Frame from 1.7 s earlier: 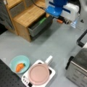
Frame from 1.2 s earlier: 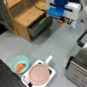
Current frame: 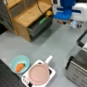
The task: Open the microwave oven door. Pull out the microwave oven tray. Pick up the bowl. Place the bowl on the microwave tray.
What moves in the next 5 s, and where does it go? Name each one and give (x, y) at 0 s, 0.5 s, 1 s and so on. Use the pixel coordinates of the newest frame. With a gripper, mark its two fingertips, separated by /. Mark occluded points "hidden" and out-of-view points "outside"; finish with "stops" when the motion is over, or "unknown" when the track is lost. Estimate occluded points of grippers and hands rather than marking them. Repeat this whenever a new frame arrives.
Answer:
glass oven door with black frame: (83, 45) (83, 45) (83, 45) (83, 45) (83, 44) (83, 44) (82, 44) (80, 44) (78, 43) (77, 43) (76, 42)
gripper: (65, 24)/(78, 26) (75, 27)/outside (83, 33)/outside (86, 36)/outside (86, 37)/outside (84, 38)/outside (83, 39)/outside (78, 38)/outside (73, 36)/(85, 35) (72, 36)/(83, 34) (69, 37)/(81, 36)

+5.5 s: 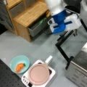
glass oven door with black frame: (73, 42) (72, 43) (71, 44) (70, 45) stops
gripper: (65, 38)/(75, 36) (62, 38)/(73, 36) (57, 37)/(66, 38) (55, 35)/(65, 39) (56, 35)/(67, 39) (60, 37)/(71, 39) (64, 38)/(75, 39) (66, 40)/(77, 39) (65, 40)/(76, 39) (65, 42)/(77, 40) (67, 42)/(79, 40)

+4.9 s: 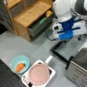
gripper: (66, 42)/(78, 40) (69, 43)/(81, 40) (70, 43)/(82, 40) (75, 47)/(86, 42) (76, 47)/(86, 41) (77, 48)/outside (79, 48)/outside (80, 48)/outside (81, 49)/outside (81, 51)/outside (81, 52)/outside

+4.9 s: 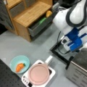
silver oven tray: hidden hidden hidden hidden hidden hidden hidden hidden (86, 54) (85, 54) (85, 53)
gripper: (81, 52)/outside (81, 52)/outside (81, 52)/outside (81, 53)/outside (83, 52)/outside (85, 51)/(86, 50) (85, 51)/(86, 50) (85, 50)/(86, 50) (82, 50)/(83, 50) (80, 50)/(81, 50) (78, 50)/(80, 50)

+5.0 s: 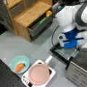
silver oven tray: (85, 53) (84, 52) (79, 49) (78, 48) (77, 48) (76, 47) stops
gripper: (78, 50)/(80, 50) (77, 49)/(79, 49) (71, 47)/(73, 46) (70, 46)/(71, 46) (69, 45)/(70, 45) (65, 45)/(70, 45) (62, 45)/(71, 44) (60, 43)/(71, 43) (62, 41)/(74, 43) (62, 40)/(74, 43) (61, 38)/(73, 41)

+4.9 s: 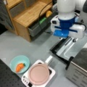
gripper: (61, 38)/(73, 41) (60, 37)/(72, 41) (54, 37)/(65, 41) (48, 38)/(59, 42) (46, 38)/(57, 43) (39, 39)/(50, 44) (32, 42)/(42, 48) (23, 45)/(32, 52) (17, 48)/(26, 54) (14, 50)/(23, 57) (8, 49)/(16, 56)

